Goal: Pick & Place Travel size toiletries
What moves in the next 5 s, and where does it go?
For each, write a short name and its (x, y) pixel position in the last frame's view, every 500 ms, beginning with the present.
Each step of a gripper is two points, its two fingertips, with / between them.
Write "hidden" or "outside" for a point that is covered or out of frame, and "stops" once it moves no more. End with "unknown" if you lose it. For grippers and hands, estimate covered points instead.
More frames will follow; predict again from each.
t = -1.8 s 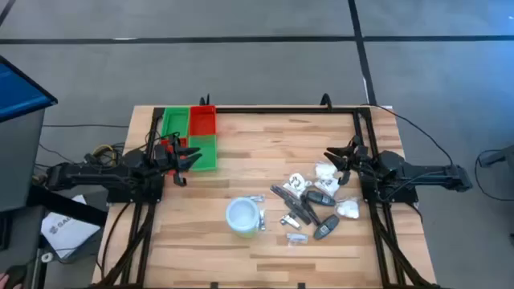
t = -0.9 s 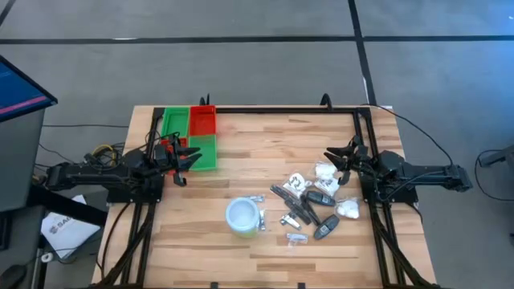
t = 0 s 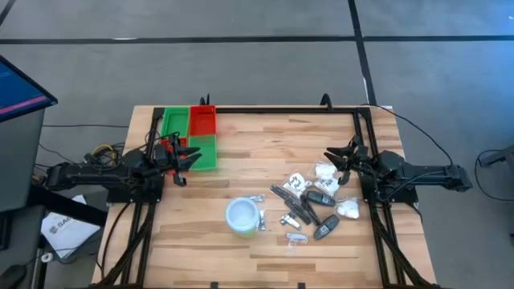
dark gray toiletry bottle: (320, 198) (320, 198) (320, 198) (320, 198) (320, 198) (320, 198) (320, 198) (320, 198) (320, 198) (317, 197) (307, 183)
robot's left gripper: (201, 149)/(202, 154) (201, 150)/(201, 154) (222, 159)/(223, 163) (228, 158)/(228, 162) (235, 152)/(236, 156) stops
robot's right gripper: (325, 152)/(326, 148) (325, 152)/(326, 148) (324, 153)/(326, 148) (330, 147)/(331, 143) (326, 152)/(327, 148) (317, 187)/(318, 183) (315, 201)/(318, 189) (315, 203)/(318, 191) (315, 203)/(317, 193) (314, 202)/(316, 192) (305, 187)/(307, 176)

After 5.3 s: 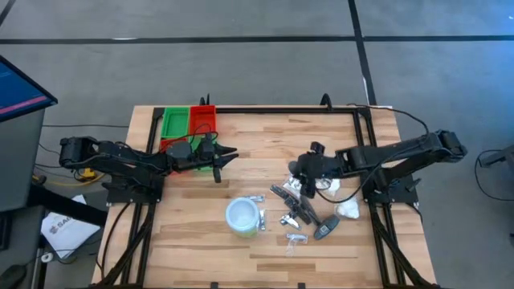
dark gray toiletry bottle: (300, 171) (277, 149) (261, 134) (244, 133) (238, 134) (238, 136) (239, 137) (236, 141) (233, 142) stops
robot's left gripper: (237, 150)/(238, 154) (237, 148)/(238, 153) (237, 146)/(238, 151) (235, 140)/(239, 152) (234, 138)/(239, 152) (238, 135)/(243, 149) (239, 133)/(245, 147) (242, 134)/(247, 148) (243, 139)/(246, 147) stops
robot's right gripper: (291, 174)/(294, 163) (269, 151)/(273, 141) (252, 139)/(256, 129) (235, 139)/(239, 129) (232, 141)/(235, 130) (231, 141)/(235, 130) (232, 142)/(236, 132) (227, 147)/(231, 136) (227, 147)/(230, 137) (226, 149)/(231, 135) (227, 145)/(231, 133)

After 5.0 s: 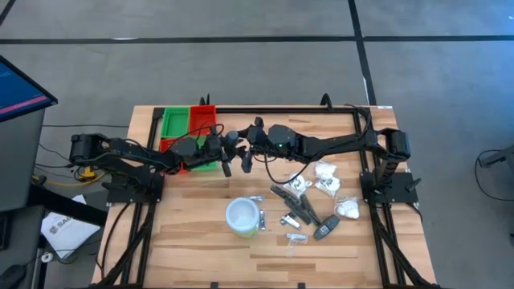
dark gray toiletry bottle: (231, 140) (231, 140) (233, 140) (237, 139) (241, 136) (243, 137) (245, 135) (247, 134) (243, 139) (241, 143) (242, 144)
robot's left gripper: (244, 141)/(246, 146) (243, 141)/(245, 145) (242, 139)/(243, 142) (238, 136)/(238, 136) (239, 139)/(239, 139) (239, 138)/(239, 139) (238, 141)/(239, 142) (237, 137)/(241, 147) (241, 138)/(245, 151) (248, 141)/(251, 151) (248, 141)/(251, 151)
robot's right gripper: (227, 145)/(231, 133) (227, 146)/(232, 134) (231, 142)/(235, 129) (235, 141)/(239, 129) (235, 140)/(238, 131) (235, 142)/(238, 133) (238, 133)/(241, 125) (237, 134)/(239, 127) (233, 141)/(235, 133) (231, 144)/(233, 137) (231, 145)/(234, 135)

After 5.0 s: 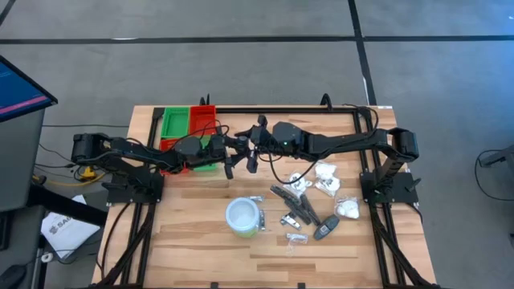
dark gray toiletry bottle: (242, 144) (229, 139) (204, 128) (191, 121) (182, 117) (180, 118) (179, 118) hidden hidden hidden (178, 128)
robot's left gripper: (248, 141)/(251, 151) (233, 135)/(237, 143) (204, 125)/(211, 131) (186, 119)/(194, 121) (176, 122)/(185, 123) (175, 124)/(183, 125) (173, 123)/(183, 124) (173, 123)/(183, 124) (171, 119)/(181, 120) stops

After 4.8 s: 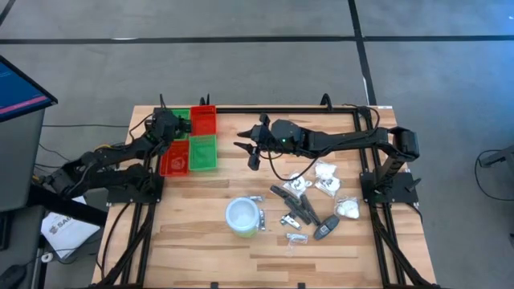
clear packet with white contents: (296, 185) hidden hidden hidden hidden (296, 185) (296, 185) (297, 184) (297, 184) (298, 183) (297, 173)
robot's left gripper: (168, 116)/(179, 116) (191, 125)/(199, 129) (215, 145)/(219, 153) (227, 154)/(230, 162) (233, 153)/(235, 162) stops
robot's right gripper: (235, 143)/(237, 136) (253, 161)/(254, 155) (274, 181)/(276, 175) (295, 184)/(299, 178) (304, 176)/(308, 172) (303, 182)/(305, 180) (301, 186)/(303, 184) (301, 185)/(305, 180) (303, 183)/(308, 177) (305, 183)/(307, 181) (303, 172)/(303, 172)

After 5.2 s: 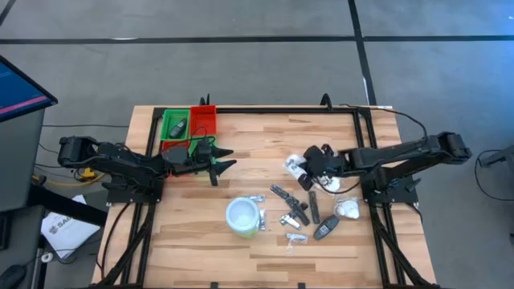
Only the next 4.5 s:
clear packet with white contents: (296, 166) (274, 150) (252, 136) (236, 137) (236, 137) (231, 130) (225, 123) (211, 115) (205, 110) (205, 111)
robot's left gripper: (234, 152)/(236, 160) (233, 146)/(235, 154) (231, 136)/(234, 144) (231, 136)/(233, 142) (232, 138)/(232, 140) (231, 136)/(232, 137) (221, 124)/(222, 125) (205, 115)/(206, 115) stops
robot's right gripper: (299, 165)/(299, 165) (282, 143)/(282, 143) (258, 135)/(258, 135) (242, 138)/(242, 138) (242, 138)/(242, 138) (245, 138)/(246, 136) (251, 136)/(253, 133) stops

